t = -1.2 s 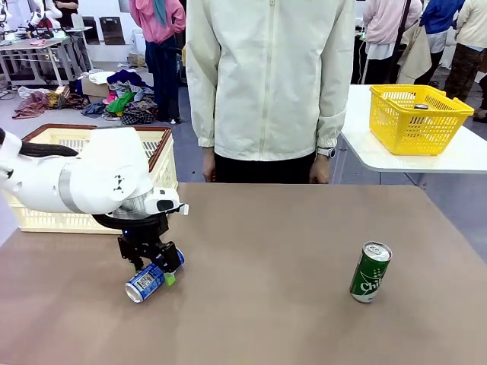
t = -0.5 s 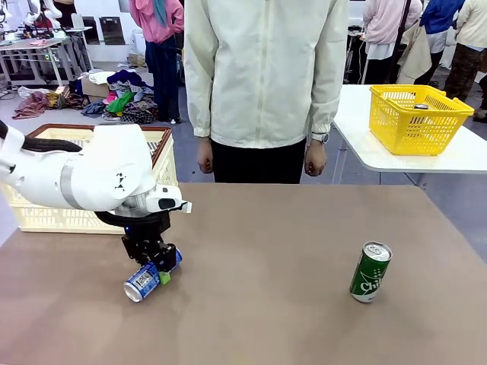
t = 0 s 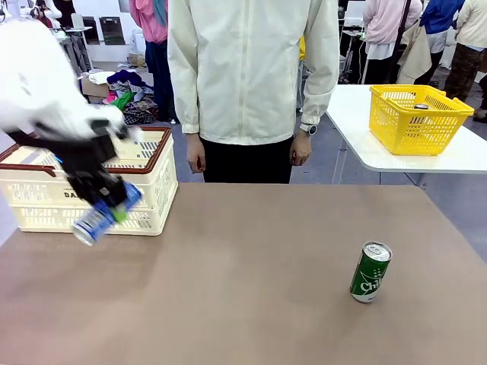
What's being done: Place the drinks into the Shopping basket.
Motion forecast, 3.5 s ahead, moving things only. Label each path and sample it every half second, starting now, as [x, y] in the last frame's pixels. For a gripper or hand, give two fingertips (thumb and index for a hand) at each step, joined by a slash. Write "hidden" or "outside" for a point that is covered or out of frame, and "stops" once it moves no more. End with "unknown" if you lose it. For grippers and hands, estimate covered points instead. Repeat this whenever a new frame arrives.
blue drink can: [107, 214] [55, 167] [58, 166] [78, 143] [82, 147] [86, 157] [90, 169] [92, 173]
hand on the left: [203, 169]/[199, 173] [203, 169]/[199, 173] [205, 166]/[200, 170] [205, 170]/[200, 174] [202, 176]/[198, 180] [202, 179]/[196, 183] stops
hand on the right: [291, 161]/[295, 166] [290, 168]/[294, 172] [285, 165]/[290, 169] [285, 169]/[290, 173] [285, 176]/[290, 179] [288, 181]/[294, 184] stops
robot's left gripper: [120, 220]/[105, 216] [74, 174]/[58, 175] [78, 172]/[60, 173] [93, 147]/[74, 150] [97, 151]/[78, 153] [99, 161]/[81, 163] [104, 178]/[85, 180] [106, 181]/[85, 182]

